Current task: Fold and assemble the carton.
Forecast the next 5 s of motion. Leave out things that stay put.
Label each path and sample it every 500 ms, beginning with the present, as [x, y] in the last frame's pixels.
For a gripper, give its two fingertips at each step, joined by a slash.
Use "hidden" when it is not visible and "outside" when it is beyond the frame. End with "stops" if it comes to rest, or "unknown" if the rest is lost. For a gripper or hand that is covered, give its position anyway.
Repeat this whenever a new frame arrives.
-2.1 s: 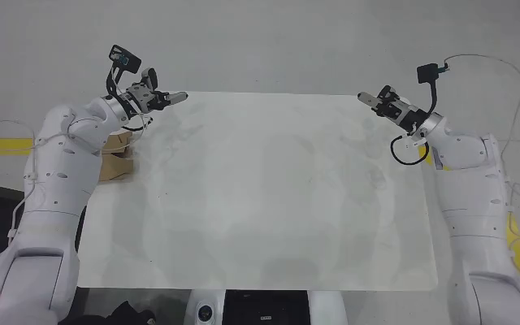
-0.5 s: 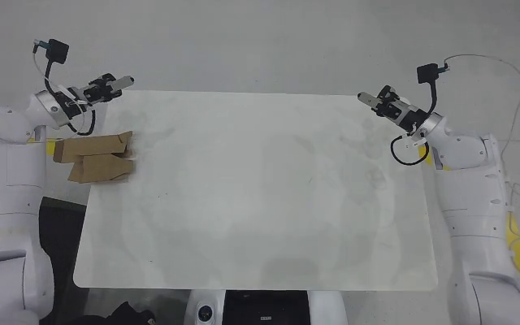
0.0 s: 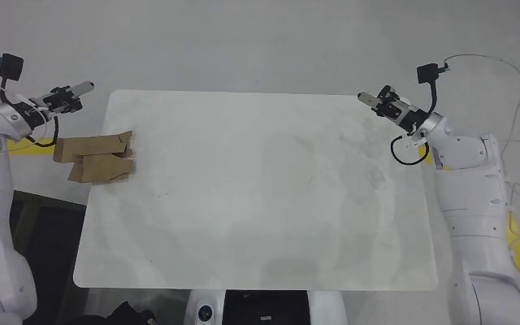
brown cardboard carton: [97, 157] [97, 157] [97, 157] [99, 157] [102, 152] [110, 121] [123, 98] [169, 103] [216, 109] [240, 132] [246, 157]
robot's left gripper: [76, 98]/[90, 84] [40, 115]/[58, 90] [19, 139]/[47, 110] [41, 158]/[68, 129] [63, 152]/[73, 140] [62, 110]/[62, 110] [75, 65]/[75, 65] [131, 44]/[131, 44] [190, 55]/[190, 54] [219, 92]/[219, 92] [233, 113]/[234, 113]
robot's right gripper: [359, 96]/[376, 92] [359, 96]/[376, 92] [359, 96]/[376, 92] [359, 96]/[376, 92] [359, 96]/[376, 92] [359, 96]/[376, 92] [359, 96]/[376, 92] [359, 96]/[376, 92] [359, 96]/[376, 92] [347, 109]/[359, 104] [313, 127]/[317, 120]

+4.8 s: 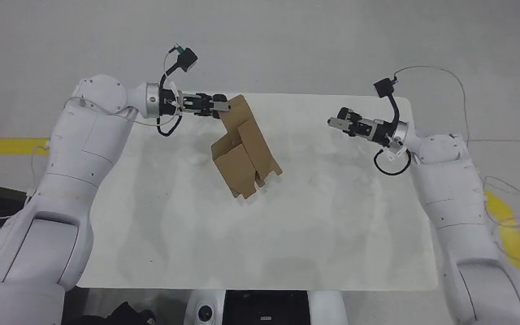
brown cardboard carton: [245, 151] [249, 165] [251, 168] [255, 169] [259, 172] [259, 176] [256, 174] [257, 155] [263, 128] [267, 128] [271, 128]
robot's left gripper: [230, 107]/[230, 107] [240, 120]/[240, 120] [245, 124]/[245, 124] [246, 122]/[246, 121] [250, 128]/[250, 128] [251, 131]/[251, 131] [247, 127]/[247, 126] [226, 115]/[226, 106] [234, 137]/[236, 122] [244, 145]/[248, 132] [254, 142]/[254, 141]
robot's right gripper: [330, 122]/[334, 116] [294, 136]/[296, 127] [281, 147]/[282, 137] [281, 147]/[282, 137] [278, 156]/[278, 143] [266, 164]/[266, 157] [262, 161]/[262, 161] [271, 141]/[270, 141] [281, 115]/[281, 115] [286, 116]/[286, 116] [288, 115]/[288, 115]

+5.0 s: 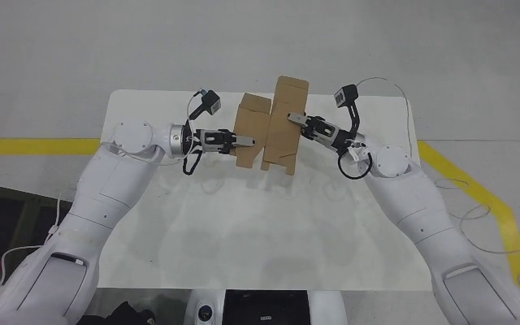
brown cardboard carton: [271, 128] [269, 153] [269, 180] [265, 191] [264, 201] [264, 201] [263, 199] [261, 197] [260, 191] [263, 175] [266, 159]
robot's left gripper: [254, 142]/[254, 141] [245, 154]/[245, 154] [247, 184]/[247, 184] [243, 196]/[243, 196] [239, 200]/[239, 201] [240, 201]/[240, 201] [240, 199]/[240, 199] [239, 197]/[240, 197] [235, 177]/[239, 178] [218, 145]/[218, 132] [232, 140]/[232, 119]
robot's right gripper: [288, 115]/[288, 115] [302, 130]/[294, 133] [308, 157]/[306, 156] [311, 164]/[308, 160] [307, 170]/[304, 166] [299, 183]/[295, 183] [295, 188]/[291, 186] [285, 191]/[285, 190] [284, 188]/[284, 188] [289, 166]/[289, 166] [287, 156]/[287, 157]

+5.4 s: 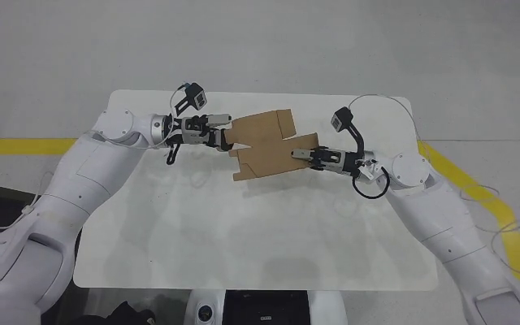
brown cardboard carton: [268, 146] [265, 149] [263, 149] [262, 148] [263, 149] [264, 150] [265, 150] [264, 146] [256, 155] [252, 164] [253, 166]
robot's left gripper: [232, 141]/[228, 116] [229, 134]/[219, 107] [232, 132]/[227, 101] [236, 134]/[236, 109] [240, 139]/[245, 127] [243, 137]/[245, 132] [245, 139]/[246, 137] [243, 134]/[243, 134] [240, 139]/[240, 139] [243, 152]/[243, 152] [246, 153]/[246, 153]
robot's right gripper: [291, 153]/[291, 154] [289, 156]/[289, 156] [285, 155]/[285, 155] [284, 155]/[284, 155] [285, 157]/[285, 157] [286, 158]/[286, 158] [287, 157]/[287, 157] [288, 158]/[289, 159] [314, 139]/[317, 147] [292, 163]/[282, 162] [283, 160]/[272, 161]

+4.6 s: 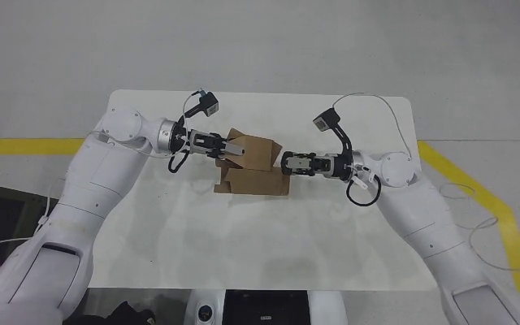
brown cardboard carton: [252, 165] [253, 166] [258, 165] [260, 163] [261, 162] [263, 159] [262, 162] [257, 163] [257, 163] [262, 163] [255, 174]
robot's left gripper: [244, 152]/[244, 152] [246, 153]/[246, 152] [245, 152]/[245, 152] [244, 155]/[244, 155] [245, 155]/[245, 155] [240, 158]/[240, 144] [238, 153]/[226, 128] [244, 155]/[238, 132] [244, 151]/[241, 129] [234, 145]/[232, 122] [240, 147]/[239, 124]
robot's right gripper: [289, 163]/[279, 163] [282, 160]/[271, 162] [280, 150]/[267, 155] [267, 150]/[261, 154] [258, 154]/[257, 155] [258, 151]/[258, 151] [255, 153]/[255, 153] [248, 155]/[248, 155] [248, 153]/[249, 153] [254, 155]/[254, 155] [245, 173]/[245, 173]

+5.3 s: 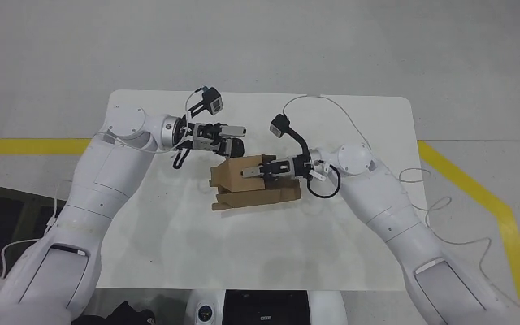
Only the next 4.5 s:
brown cardboard carton: [250, 181] [255, 165] [261, 148] [263, 139] [265, 132] [270, 140] [275, 148] [280, 153] [285, 148] [279, 144]
robot's left gripper: [243, 152]/[243, 130] [232, 138]/[230, 115] [240, 150]/[242, 132] [243, 157]/[244, 139] [248, 161]/[249, 141] [246, 155]/[246, 134] [239, 152]/[236, 129] [218, 147]/[225, 128] [222, 153]/[239, 138] [227, 155]/[246, 141]
robot's right gripper: [242, 173]/[242, 173] [253, 157]/[253, 157] [253, 138]/[253, 138] [264, 124]/[264, 124] [258, 125]/[258, 125] [252, 133]/[252, 133] [261, 129]/[261, 129] [276, 148]/[276, 149] [281, 143]/[281, 143] [276, 137]/[275, 137]

